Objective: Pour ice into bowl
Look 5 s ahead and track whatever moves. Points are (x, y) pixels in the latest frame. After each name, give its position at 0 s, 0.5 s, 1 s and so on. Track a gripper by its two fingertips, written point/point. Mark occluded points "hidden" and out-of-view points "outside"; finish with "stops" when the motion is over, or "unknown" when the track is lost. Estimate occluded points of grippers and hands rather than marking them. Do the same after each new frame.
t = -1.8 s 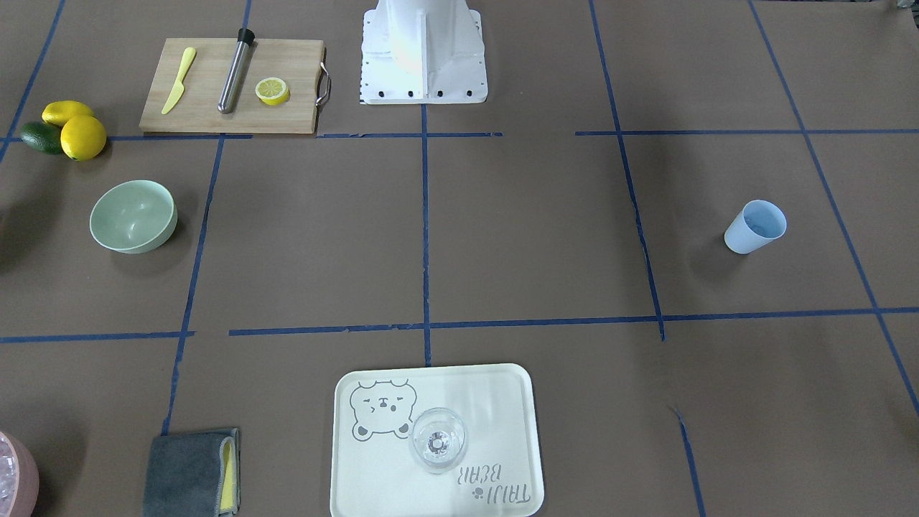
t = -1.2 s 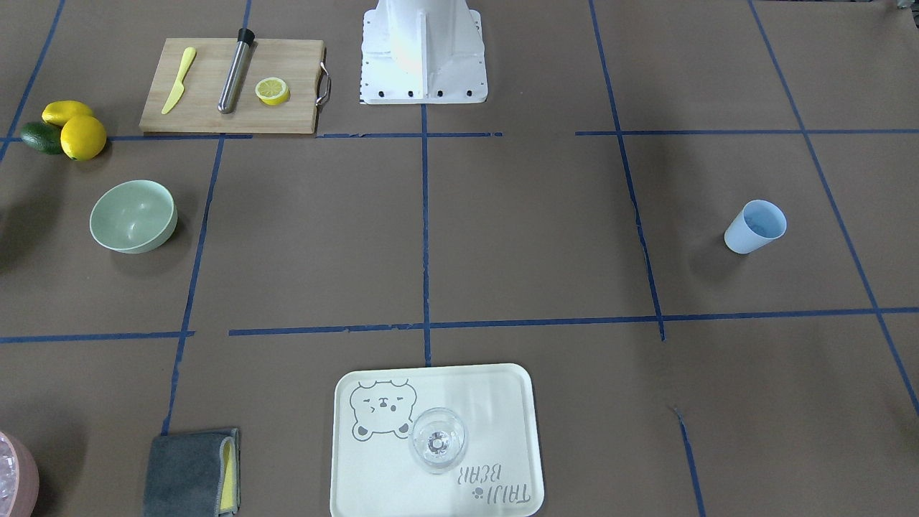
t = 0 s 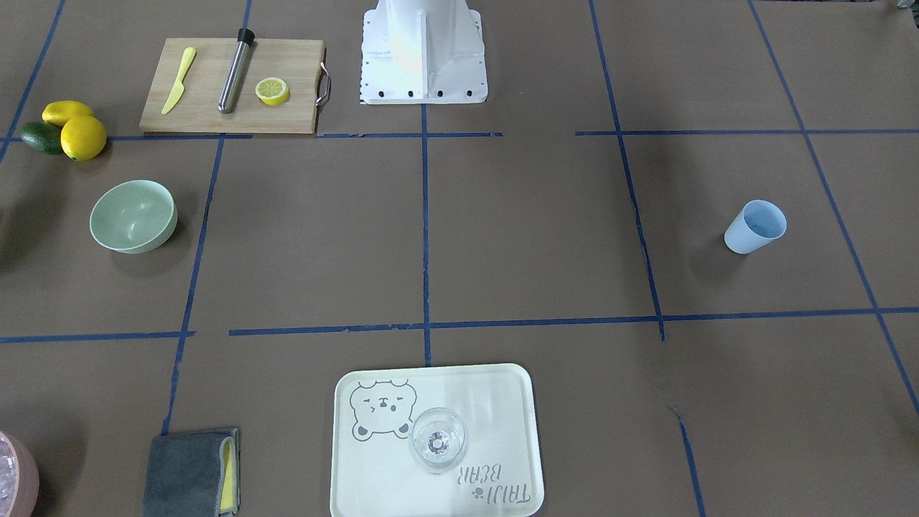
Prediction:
green bowl: (134, 217) (134, 217) (134, 217) (134, 217) (134, 217) (136, 217) (197, 209) (257, 202) (319, 200) (387, 214) (454, 227)
robot's right gripper: outside outside (2, 177)/outside (99, 209)/(42, 223) (119, 222)/(67, 235) (117, 227)/(94, 234) (115, 225)/(112, 226) (173, 218)/(170, 219) (291, 208)/(289, 209) (379, 218)/(377, 218) (429, 235)/(427, 235)

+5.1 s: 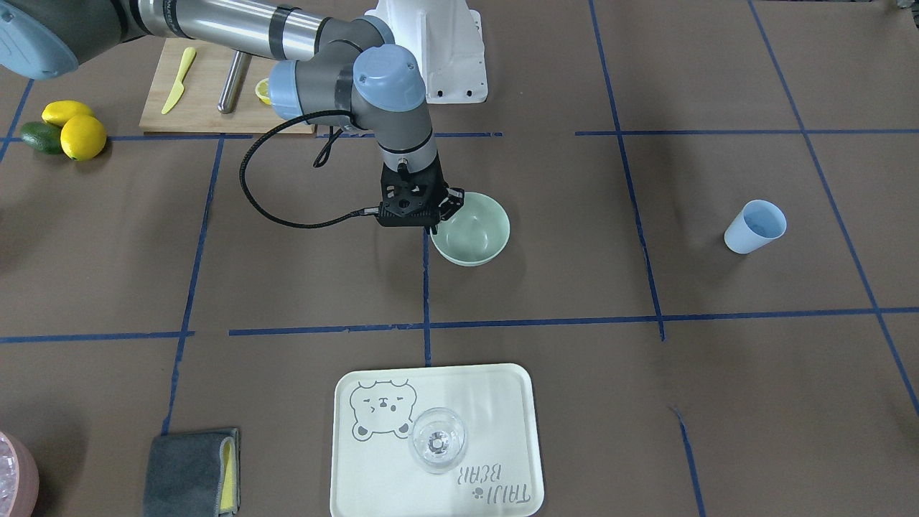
robot's left gripper: outside outside outside outside outside outside (893, 248)/(823, 230) (824, 216)/(768, 205) (803, 199)/(753, 195) (794, 197)/(745, 196) (779, 208)/(731, 208)
robot's right gripper: (433, 233)/(431, 233) (438, 238)/(425, 238) (442, 238)/(391, 241) (310, 243)/(248, 257) (57, 252)/outside outside outside outside outside stops

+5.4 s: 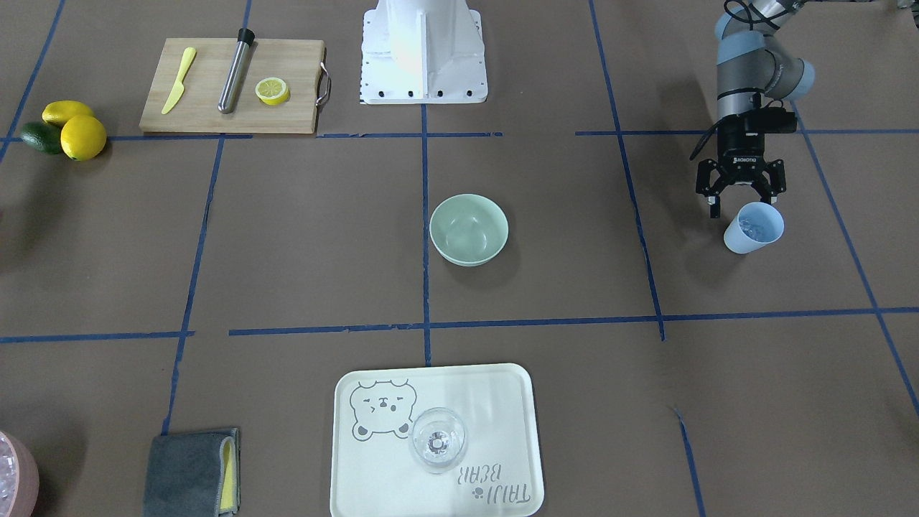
light blue cup: (754, 227) (754, 228) (755, 229) (755, 230) (755, 230) (737, 229) (706, 229) (673, 228) (620, 222) (567, 216) (529, 214)
robot's left gripper: (764, 219)/(716, 219) (770, 225)/(723, 226) (774, 228)/(727, 230) (768, 236)/(721, 238) (773, 244)/(728, 247) (750, 249)/(717, 248) (746, 249)/(706, 245) (690, 256)/(649, 250) (626, 272)/(587, 266) (571, 244)/(544, 242) (539, 237)/(523, 238)

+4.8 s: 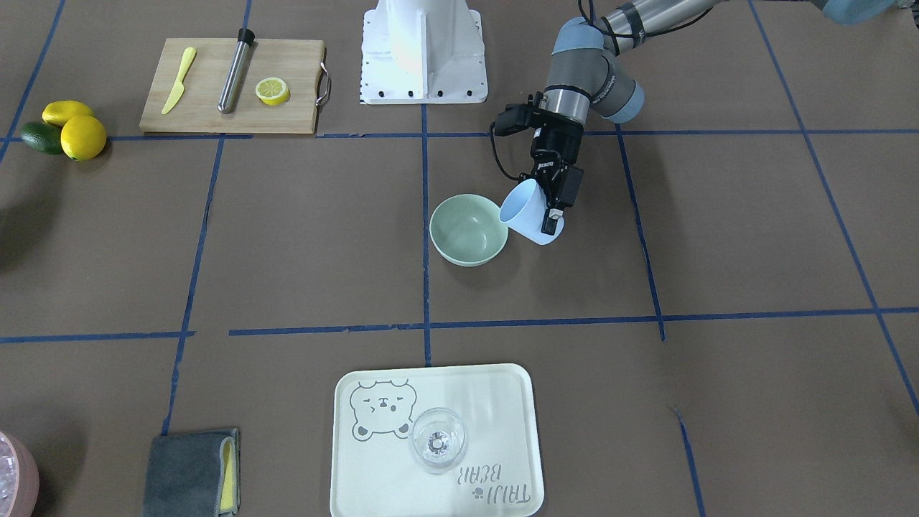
light blue cup: (531, 213) (525, 216) (518, 220) (514, 221) (510, 220) (506, 217) (505, 210) (524, 210) (578, 221) (632, 232) (686, 238)
robot's left gripper: (544, 235)/(524, 235) (541, 237)/(531, 242) (527, 238)/(526, 246) (513, 235)/(524, 244) (502, 233)/(522, 242) (500, 231)/(522, 241) (503, 219)/(515, 233) (516, 241)/(512, 248) (571, 275)/(554, 272) (643, 276)/(608, 264) (703, 265)/(662, 255)

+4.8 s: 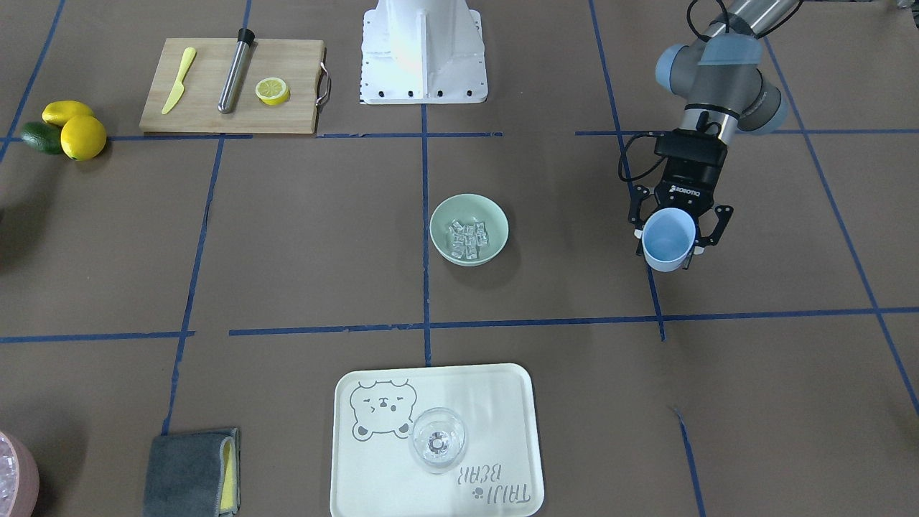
light blue cup: (668, 240) (725, 235) (778, 231) (771, 226) (765, 221) (762, 220) (760, 220) stops
robot's left gripper: (683, 269)/(643, 257) (752, 258)/(711, 254) (786, 253)/(748, 253) (764, 247)/(729, 247) (774, 242)/(738, 242) (768, 240)/(733, 240) (771, 238)/(729, 238) (778, 235)/(728, 234) (789, 229)/(740, 228) (786, 223)/(736, 218) (771, 224)/(716, 213)

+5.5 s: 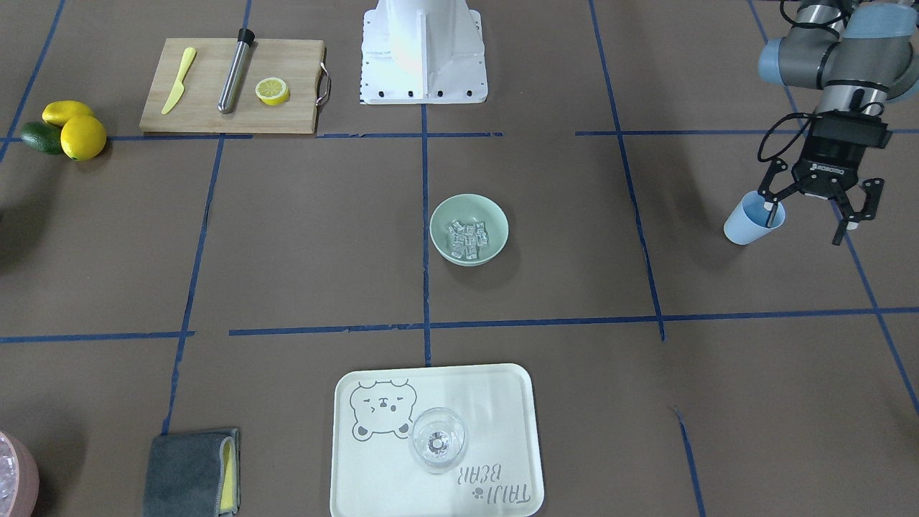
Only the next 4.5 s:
robot's left gripper: (844, 247)/(779, 232) outside/(902, 245) outside outside outside stops
robot's right gripper: outside outside outside outside (57, 190)/outside (251, 194)/(193, 211) (394, 205)/(338, 213) (448, 231)/(396, 233) (453, 238)/(409, 240) (434, 240)/(430, 241)

